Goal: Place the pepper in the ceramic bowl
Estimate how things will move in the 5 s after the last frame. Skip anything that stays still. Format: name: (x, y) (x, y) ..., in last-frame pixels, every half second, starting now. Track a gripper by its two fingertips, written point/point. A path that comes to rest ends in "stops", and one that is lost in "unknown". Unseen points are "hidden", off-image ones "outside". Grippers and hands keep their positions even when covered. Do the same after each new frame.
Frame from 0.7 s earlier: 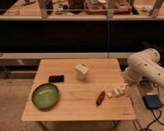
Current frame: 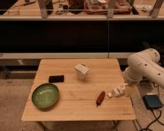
robot's right gripper: (126, 95)/(121, 77) (126, 95)/(121, 77) (126, 95)/(121, 77) (126, 95)/(121, 77) (125, 93)/(121, 79) (124, 91)/(121, 81) (122, 90)/(119, 80) (124, 91)/(121, 80) (123, 88)/(120, 78) (121, 89)/(119, 78) (121, 89)/(118, 78)

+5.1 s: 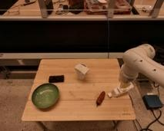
robot's right gripper: (122, 89)/(119, 79) (119, 87)/(117, 76) (121, 87)/(118, 77) (120, 87)/(118, 77) (119, 87)/(117, 77) (119, 87)/(117, 77) (119, 87)/(117, 77) (119, 87)/(117, 77) (116, 92)/(109, 74) (111, 92)/(104, 81) (110, 96)/(98, 82)

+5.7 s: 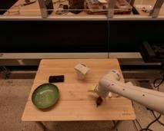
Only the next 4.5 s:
dark red pepper: (101, 98) (100, 96) (99, 94) (97, 92) (96, 89) (95, 87) (94, 85) (93, 82) (92, 80) (91, 79)
robot's right gripper: (103, 101)/(89, 91) (106, 101)/(92, 91) (105, 102)/(91, 92) (102, 100)/(94, 94) (101, 98)/(95, 95) (101, 95)/(96, 92) (100, 92)/(94, 89) (98, 88)/(92, 85) (95, 84)/(89, 80) (95, 78)/(89, 75)

